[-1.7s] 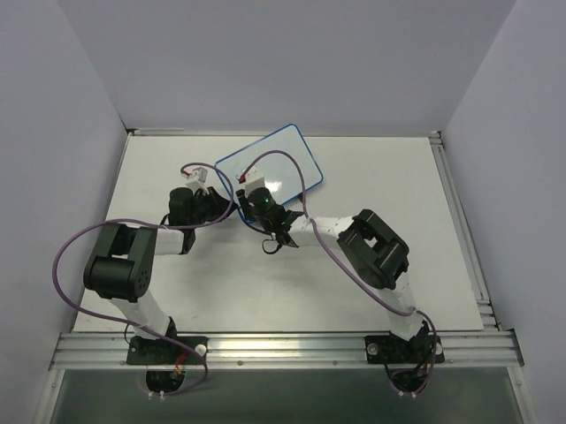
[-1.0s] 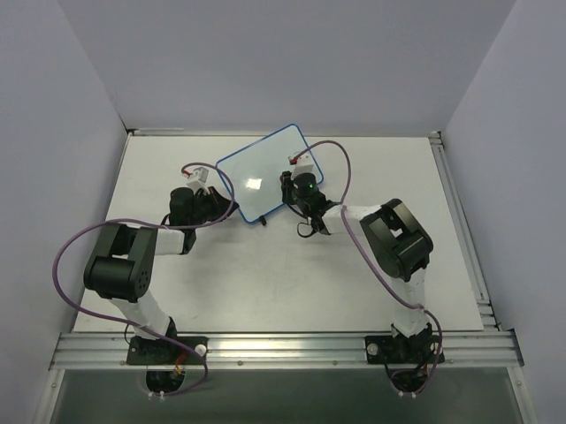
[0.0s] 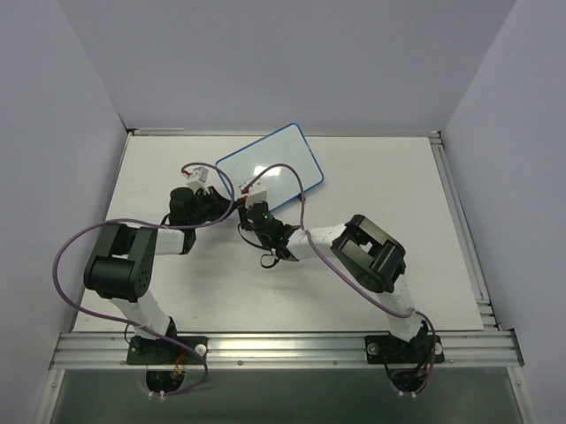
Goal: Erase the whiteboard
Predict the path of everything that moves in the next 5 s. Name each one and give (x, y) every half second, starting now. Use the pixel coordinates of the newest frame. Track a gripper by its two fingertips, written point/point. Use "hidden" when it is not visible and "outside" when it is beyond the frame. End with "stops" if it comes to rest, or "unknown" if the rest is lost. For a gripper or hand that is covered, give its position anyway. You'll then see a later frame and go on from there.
right gripper: (241, 200)/(251, 196) (268, 182)/(279, 180) (256, 179)/(266, 176) (237, 181)/(248, 177) (261, 164)/(272, 162) (257, 154)/(267, 151) (233, 161)/(243, 157) (245, 152)/(256, 149) (247, 146)/(258, 143) (226, 157)/(236, 153) (229, 144)/(239, 141)

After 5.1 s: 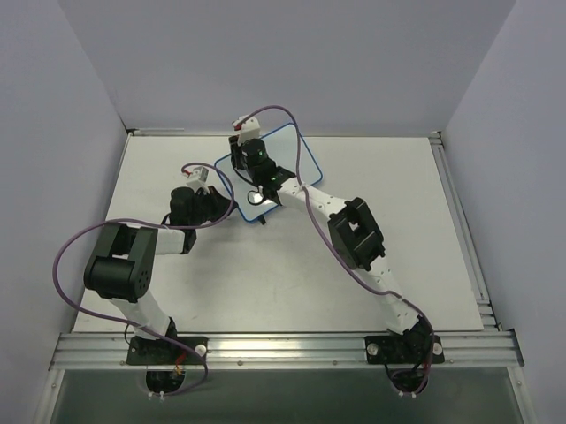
red bone-shaped eraser: hidden hidden hidden (226, 161) (235, 172) (243, 189) (250, 204) (255, 206) (257, 199) (276, 174) (296, 160)
right gripper: (233, 138)/(243, 135) (241, 133)/(251, 131) (219, 150)/(229, 145) (218, 160)/(228, 155) (230, 175)/(239, 169) (238, 192)/(246, 186) (246, 207)/(253, 200) (252, 210)/(256, 201) (252, 203)/(257, 192) (271, 178)/(276, 168) (296, 164)/(300, 154)

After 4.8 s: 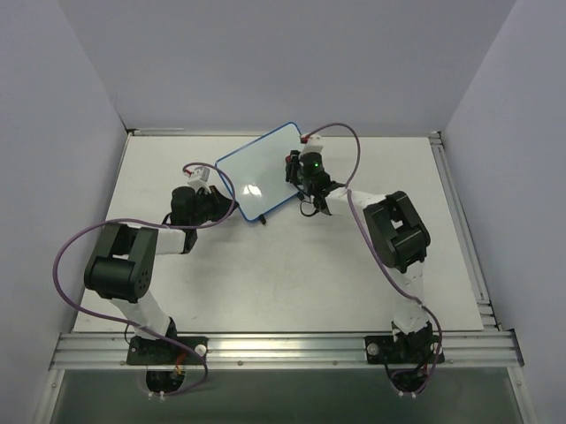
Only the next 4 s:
red bone-shaped eraser: (296, 160) hidden hidden (299, 208) (295, 216) (291, 227) stops
left gripper: (238, 206)/(228, 199) (242, 206)/(222, 191) (244, 206)/(219, 186) (238, 200)/(212, 184) (234, 197)/(206, 183) (235, 198)/(207, 184) (235, 199)/(208, 185) (239, 201)/(203, 188) (242, 230)/(202, 217)
right gripper: (291, 163)/(294, 153) (306, 164)/(312, 158) (319, 167)/(326, 162) (307, 195)/(310, 184) (292, 221)/(296, 211) (287, 231)/(297, 226) (283, 236)/(298, 231) (301, 251)/(302, 220) (321, 260)/(321, 243)

